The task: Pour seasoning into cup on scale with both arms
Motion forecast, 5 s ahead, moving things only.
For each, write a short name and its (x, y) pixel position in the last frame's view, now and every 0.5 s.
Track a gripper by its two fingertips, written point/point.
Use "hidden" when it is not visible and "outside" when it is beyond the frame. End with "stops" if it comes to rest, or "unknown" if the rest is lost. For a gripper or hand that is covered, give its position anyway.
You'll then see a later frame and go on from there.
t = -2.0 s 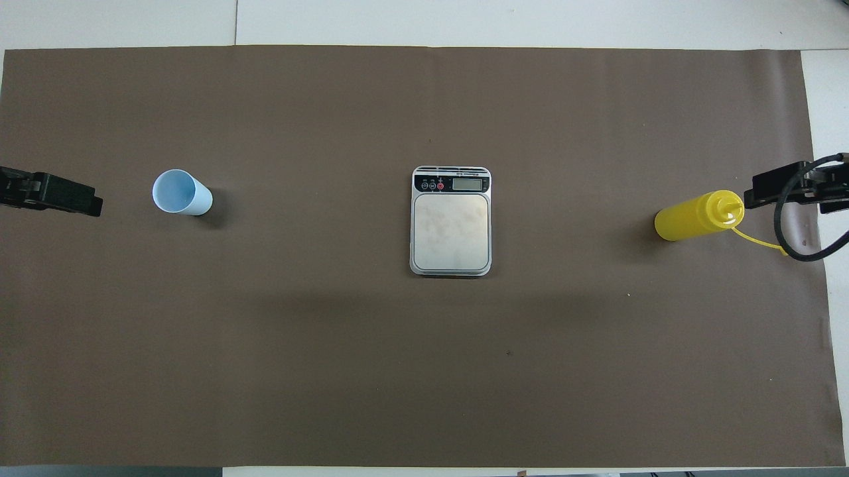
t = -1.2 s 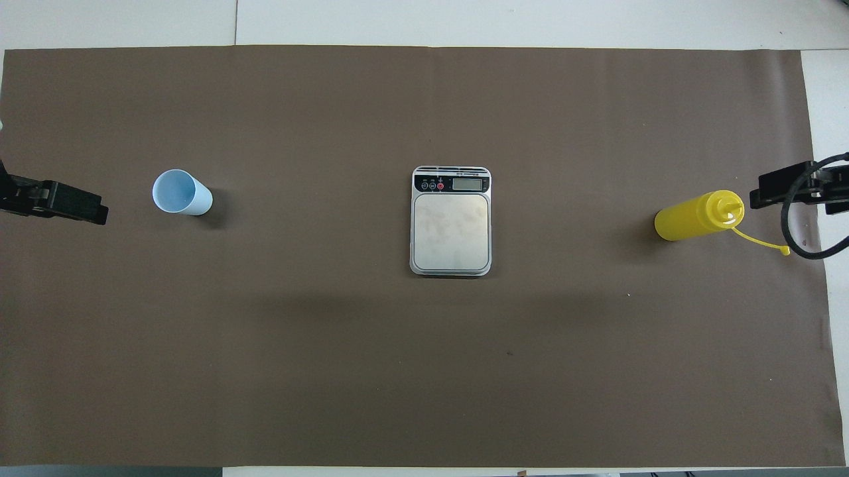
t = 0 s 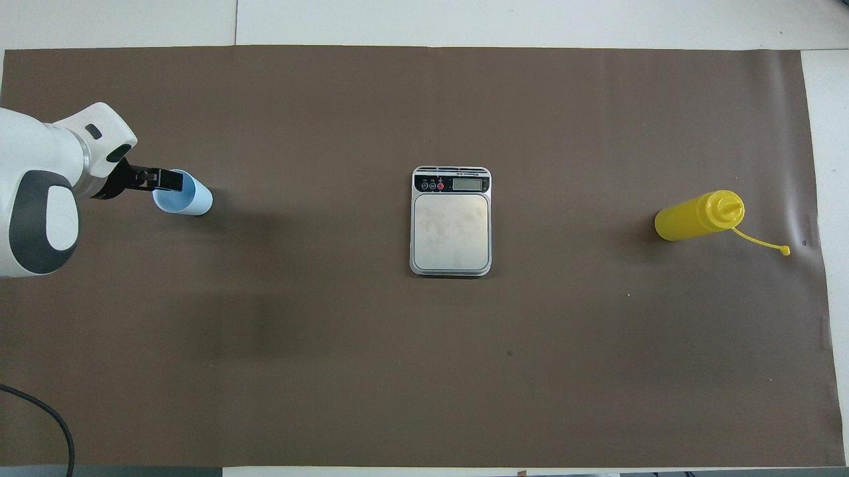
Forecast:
light blue cup: (183, 193) (183, 193) (184, 190) (287, 196) (399, 215) (440, 217) stops
yellow squeeze bottle: (699, 216) (699, 216) (699, 216) (699, 216) (699, 216) (699, 216) (699, 216) (698, 213) (691, 201) (666, 175) (599, 164)
robot's left gripper: (173, 181)/(122, 179) (172, 193)/(138, 193) (163, 188)/(160, 188) (264, 193)/(261, 193) (389, 222)/(387, 223) (427, 217)/(425, 218) (439, 215)/(417, 222) (398, 206)/(345, 223) (278, 205)/(221, 213) (169, 189)/(105, 197) (95, 190)/(23, 196)
robot's right gripper: outside outside (808, 222)/(807, 168) (762, 231)/(762, 181) (731, 245)/(727, 196) (711, 247)/(707, 199) (692, 236)/(690, 189) (683, 236)/(680, 189) (672, 225)/(670, 194) (646, 197)/(645, 164) (594, 192)/(592, 159)

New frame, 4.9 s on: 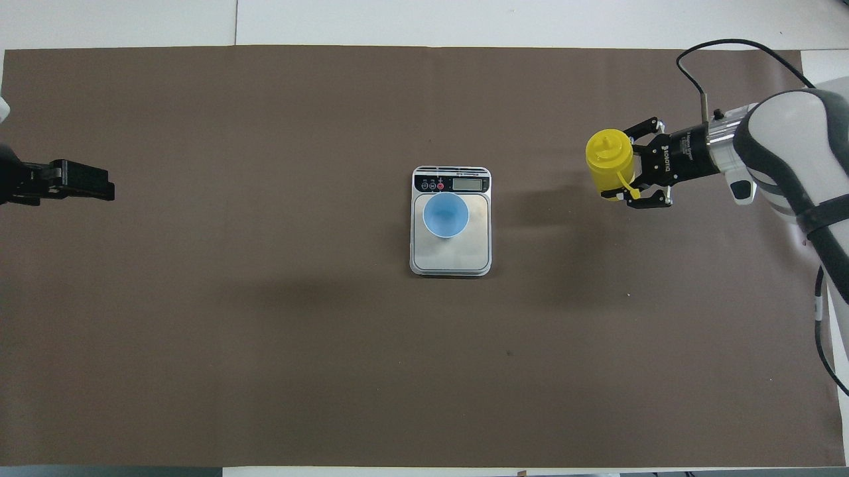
yellow squeeze bottle: (612, 163) (550, 172) (525, 183) (520, 183) (520, 179) (517, 177) (526, 173) (527, 173) (538, 163) (580, 136) (717, 125)
robot's left gripper: (104, 189)/(33, 195) (74, 204)/(2, 206) (74, 215)/(3, 218) (68, 210)/outside (66, 211)/outside stops
robot's right gripper: (604, 191)/(601, 159) (557, 196)/(555, 163) (542, 201)/(536, 169) (548, 194)/(536, 163) (572, 174)/(555, 143) (557, 175)/(539, 145) (556, 176)/(540, 145) (557, 175)/(541, 143) (558, 178)/(544, 145) (609, 158)/(605, 121) (715, 157)/(717, 117)

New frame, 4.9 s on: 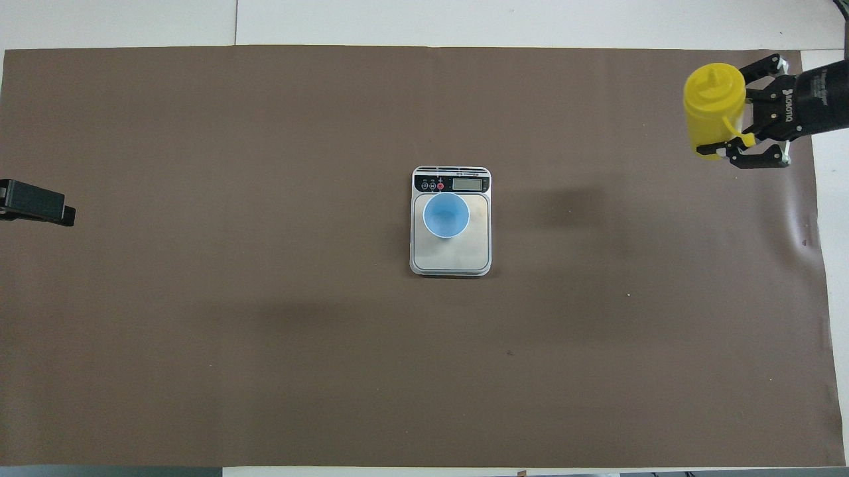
yellow squeeze bottle: (715, 111) (724, 185) (710, 215) (696, 223) stops
robot's right gripper: (701, 147)/(702, 108) (702, 208)/(709, 172) (675, 236)/(682, 203) (663, 238)/(671, 207) (663, 239)/(671, 208) (662, 239)/(671, 206) (683, 248)/(695, 201) (784, 241)/(786, 185) (784, 222)/(764, 161) (806, 199)/(785, 135) (816, 198)/(748, 173)

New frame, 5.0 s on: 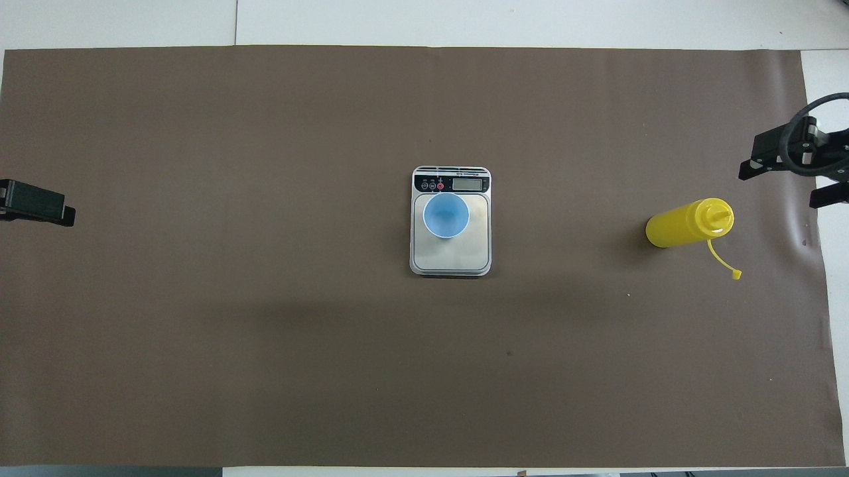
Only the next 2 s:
robot's right gripper: (813, 197)/(747, 171) (829, 220)/(757, 209) (825, 209)/(752, 200) (825, 208)/(752, 200) (833, 204)/(759, 199)

